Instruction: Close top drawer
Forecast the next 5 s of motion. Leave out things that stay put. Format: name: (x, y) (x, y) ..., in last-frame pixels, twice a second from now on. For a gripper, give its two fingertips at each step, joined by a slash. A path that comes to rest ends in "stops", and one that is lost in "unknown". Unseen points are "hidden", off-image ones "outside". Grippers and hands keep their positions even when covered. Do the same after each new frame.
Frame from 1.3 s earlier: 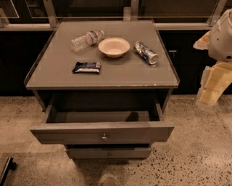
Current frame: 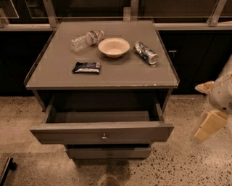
gray top drawer with metal knob: (103, 118) (103, 118) (103, 118) (103, 118) (103, 118) (103, 118) (103, 118) (103, 114) (104, 111) (104, 108) (104, 106)
robot gripper with yellow fingers: (196, 88)/(195, 141) (189, 109)/(187, 146) (182, 131)/(179, 151) (181, 138)/(180, 146) (175, 150)/(174, 153) (164, 147)/(164, 149) (155, 138)/(155, 140) (150, 131)/(150, 133) (149, 128)/(150, 130) (147, 124)/(147, 126) (144, 121)/(144, 123)

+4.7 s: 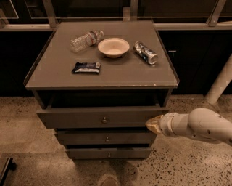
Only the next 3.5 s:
robot gripper with yellow fingers: (146, 123)/(146, 125) (143, 120)/(144, 122) (141, 118)/(141, 120) (142, 119)/(143, 120) (150, 127)/(152, 129) (155, 132)/(156, 134) (154, 132)/(156, 134) (150, 133)/(151, 143)

